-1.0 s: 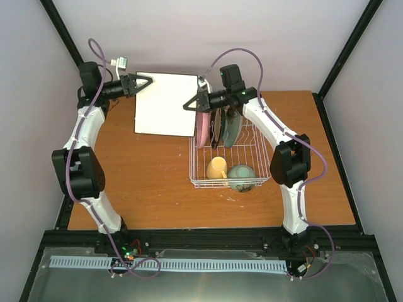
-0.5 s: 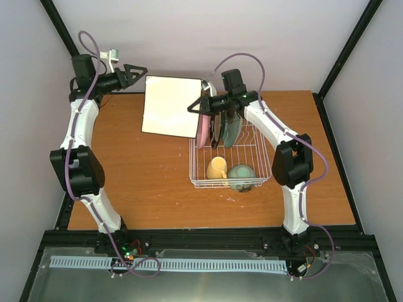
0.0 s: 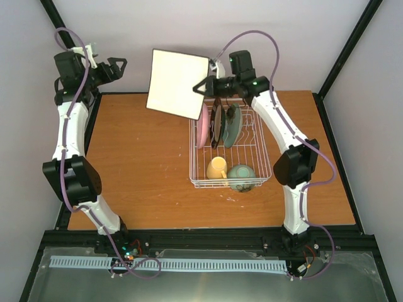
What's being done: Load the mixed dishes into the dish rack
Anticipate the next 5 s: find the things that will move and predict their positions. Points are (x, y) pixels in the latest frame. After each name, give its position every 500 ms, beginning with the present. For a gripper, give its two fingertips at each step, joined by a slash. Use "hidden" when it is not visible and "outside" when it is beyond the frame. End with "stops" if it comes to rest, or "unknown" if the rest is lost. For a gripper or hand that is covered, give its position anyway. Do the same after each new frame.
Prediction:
white square plate: (178, 84) (214, 77) (258, 91) (276, 113) (271, 120) (264, 121) (264, 120) (260, 121) (259, 123) (258, 124) (255, 124)
robot's left gripper: (109, 66)/(126, 61) (108, 79)/(126, 73) (114, 88)/(131, 81) (118, 96)/(134, 90) (122, 102)/(137, 96) (123, 105)/(138, 99) stops
robot's right gripper: (194, 89)/(195, 89) (246, 84)/(248, 84) (278, 96)/(280, 96) (296, 113)/(298, 114) (284, 122)/(286, 122) (276, 119)/(277, 119) (273, 119)/(275, 120) (270, 120)/(272, 120) (268, 122)/(270, 122) (267, 122)/(268, 122) (260, 114)/(265, 115)

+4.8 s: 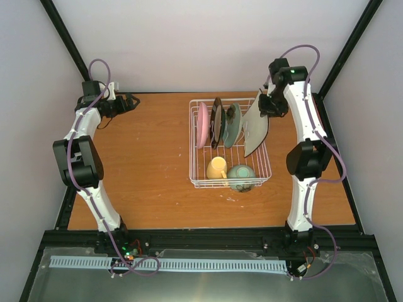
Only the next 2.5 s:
robot's left gripper: (124, 108)/(138, 101) (124, 108)/(138, 101) (123, 107)/(138, 101) (126, 104)/(139, 96) (139, 103)/(149, 96) (149, 101)/(160, 96)
robot's right gripper: (261, 116)/(266, 117) (259, 113)/(267, 114) (267, 104)/(278, 106) (286, 101)/(300, 105) (285, 125)/(300, 133) (274, 114)/(288, 121)

